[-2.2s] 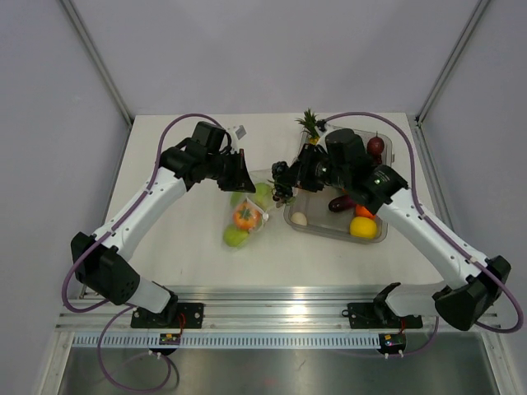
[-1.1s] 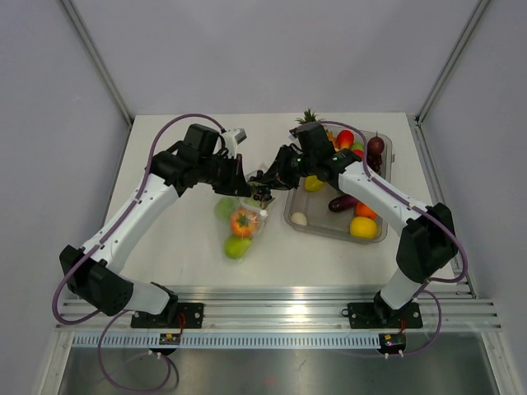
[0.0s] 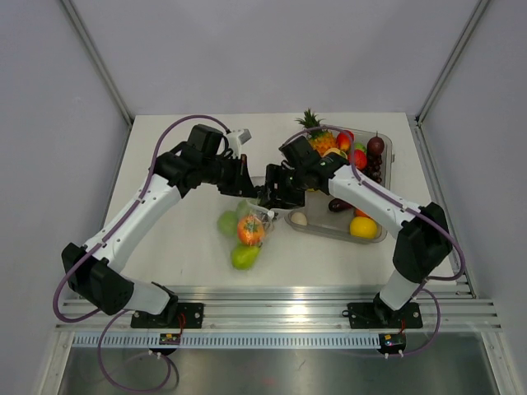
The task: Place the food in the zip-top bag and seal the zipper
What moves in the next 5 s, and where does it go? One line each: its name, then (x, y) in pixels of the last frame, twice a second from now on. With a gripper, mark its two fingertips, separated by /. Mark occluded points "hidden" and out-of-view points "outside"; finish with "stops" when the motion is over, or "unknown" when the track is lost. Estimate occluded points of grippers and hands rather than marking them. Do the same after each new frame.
clear zip-top bag with produce: (247, 221) (252, 216) (253, 212) (259, 210) (255, 210) (254, 203) (252, 200) (250, 198) stops
dark grape bunch: (268, 196) (273, 194) (271, 189) (280, 190) (272, 192) (263, 190) (263, 187) (267, 183) (265, 182) (264, 181) (263, 186)
robot's left gripper: (257, 194)/(257, 194) (260, 192)/(260, 192) (261, 189)/(261, 189) (262, 190)/(262, 190) (257, 191)/(257, 191) (257, 179)/(257, 179) (261, 187)/(261, 187) (258, 174)/(258, 174) (256, 172)/(256, 172) (256, 172)/(256, 172) (250, 171)/(251, 170)
robot's right gripper: (261, 205)/(281, 208) (289, 186)/(310, 187) (298, 190)/(316, 192) (296, 186)/(307, 188) (287, 184)/(287, 184) (264, 173)/(264, 173) (261, 160)/(268, 160) (284, 161)/(305, 161) (276, 192)/(294, 189) (265, 192)/(275, 191) (270, 182)/(270, 182)

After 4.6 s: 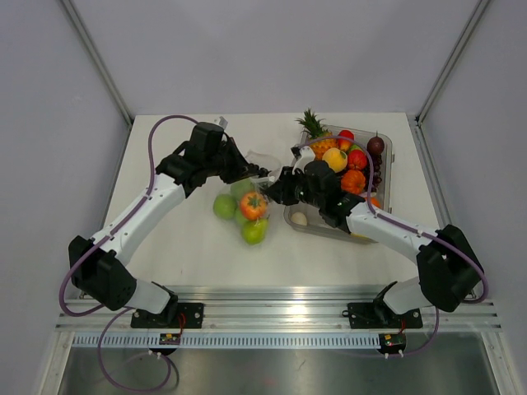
clear zip-top bag with produce: (248, 199) (248, 198) (249, 197) (252, 207) (257, 218) (257, 217) (251, 195) (251, 189) (251, 184) (253, 192) (263, 203)
dark grape bunch: (263, 181) (263, 187) (262, 193) (264, 200) (266, 206) (265, 201) (259, 176) (249, 171) (242, 167) (262, 182) (274, 197)
robot's left gripper: (256, 172)/(256, 172) (243, 170)/(251, 167) (227, 147)/(243, 151) (234, 127)/(257, 131) (247, 164)/(264, 164) (260, 178)/(261, 178) (234, 157)/(234, 157) (240, 189)/(240, 189) (226, 180)/(237, 181) (233, 149)/(247, 161) (245, 149)/(256, 164)
robot's right gripper: (266, 191)/(270, 190) (269, 179)/(269, 179) (265, 180)/(265, 180) (268, 190)/(268, 190) (271, 193)/(271, 193) (271, 193)/(271, 193) (271, 180)/(271, 180) (266, 161)/(266, 161) (266, 166)/(266, 166) (269, 173)/(269, 173) (275, 183)/(275, 183)

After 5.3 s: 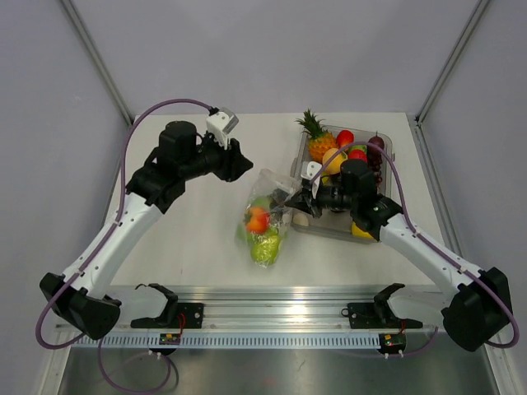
clear zip-top bag with produce: (268, 216) (269, 237) (269, 239) (269, 241) (269, 242) (264, 236) (262, 235) (263, 236) (257, 222) (248, 230) (243, 230)
dark grape bunch: (278, 206) (276, 217) (277, 222) (278, 223) (277, 223) (272, 218) (271, 217) (272, 217) (266, 202) (250, 207) (249, 206)
robot's left gripper: (244, 157)/(252, 163) (257, 163)/(273, 164) (251, 190)/(267, 191) (257, 198)/(271, 199) (264, 211)/(264, 211) (236, 149)/(242, 149) (246, 183)/(267, 182) (255, 206)/(257, 206) (252, 185)/(252, 185) (239, 206)/(239, 206) (234, 204)/(234, 204)
robot's right gripper: (286, 203)/(286, 203) (298, 220)/(298, 220) (298, 221)/(298, 221) (298, 221)/(298, 221) (298, 220)/(298, 220) (283, 201)/(283, 201) (280, 202)/(280, 202) (280, 203)/(280, 203) (281, 195)/(281, 195) (273, 200)/(274, 196) (270, 206)/(273, 195)

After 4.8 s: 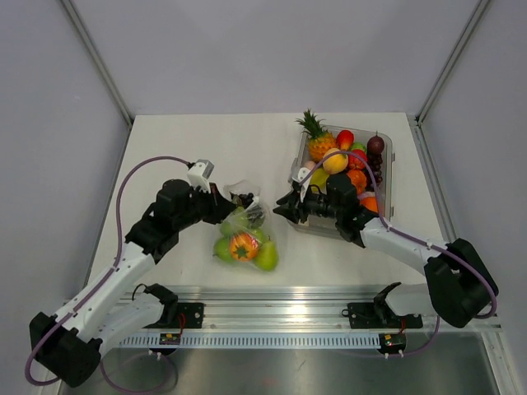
clear zip-top bag with produce: (245, 230) (241, 230) (239, 230) (237, 230) (233, 232) (236, 239) (239, 245) (240, 247) stops
dark grape bunch: (249, 207) (247, 205) (246, 204) (242, 206) (241, 212) (244, 219) (246, 224) (248, 224) stops
robot's left gripper: (235, 205)/(235, 205) (235, 206)/(235, 206) (233, 209)/(233, 209) (231, 210)/(231, 210) (209, 198)/(230, 201) (219, 185)/(236, 193) (240, 181)/(250, 196) (254, 169)/(263, 171) (238, 174)/(248, 182) (252, 190)/(255, 197) (254, 197)/(257, 204)
robot's right gripper: (274, 210)/(277, 202) (267, 206)/(270, 194) (261, 223)/(266, 209) (255, 214)/(255, 214) (252, 212)/(252, 212) (250, 217)/(250, 217) (253, 222)/(253, 222) (254, 225)/(254, 225) stops

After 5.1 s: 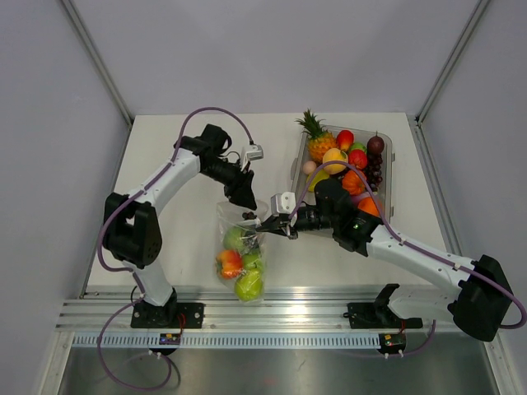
clear zip-top bag with produce: (241, 250) (242, 252) (248, 234) (249, 209) (249, 213) (250, 221) (250, 227) (250, 231) stops
dark grape bunch: (249, 227) (251, 229) (246, 213) (240, 192) (249, 203) (256, 216) (260, 226) (263, 233) stops
robot's left gripper: (255, 200)/(257, 208) (258, 208)/(258, 208) (244, 193)/(244, 193) (225, 173)/(225, 173) (232, 209)/(232, 209) (234, 211)/(235, 211) (230, 196)/(241, 204) (257, 184)/(267, 201) (271, 193)/(277, 208) (273, 205)/(275, 210) (275, 210)/(275, 211)
robot's right gripper: (256, 228)/(256, 228) (257, 228)/(257, 228) (264, 217)/(264, 217) (271, 192)/(271, 192) (272, 203)/(272, 203) (272, 203)/(272, 203) (273, 207)/(273, 207) stops

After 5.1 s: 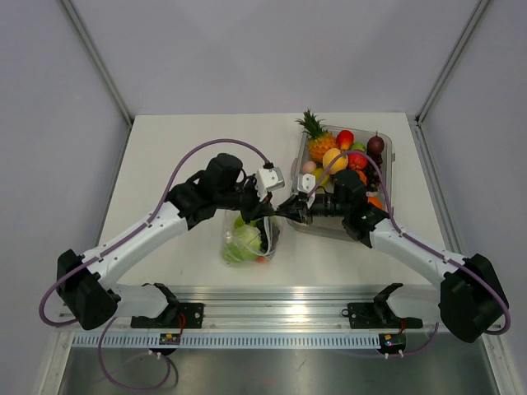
clear zip-top bag with produce: (250, 235) (250, 235) (250, 235) (249, 235) (256, 227) (251, 217) (241, 206) (216, 206) (234, 215) (235, 215) (237, 221)
dark grape bunch: (267, 235) (267, 235) (267, 235) (267, 235) (269, 227) (260, 218) (247, 205) (226, 200) (244, 210) (246, 209) (249, 214)
robot's left gripper: (274, 211)/(274, 212) (274, 209)/(275, 214) (274, 208)/(276, 217) (274, 212)/(275, 213) (268, 202)/(268, 203) (247, 197)/(247, 198) (223, 197)/(223, 197) (211, 194)/(211, 195) (223, 200)/(223, 200) (229, 203)/(229, 203) (231, 205)/(231, 205)
robot's right gripper: (274, 212)/(274, 209) (274, 212)/(274, 212) (274, 212)/(274, 212) (273, 210)/(273, 210) (278, 193)/(278, 193) (280, 183)/(280, 183) (296, 164)/(296, 164) (285, 165)/(288, 161) (263, 192)/(267, 172) (255, 200)/(255, 178) (253, 199)/(253, 178)

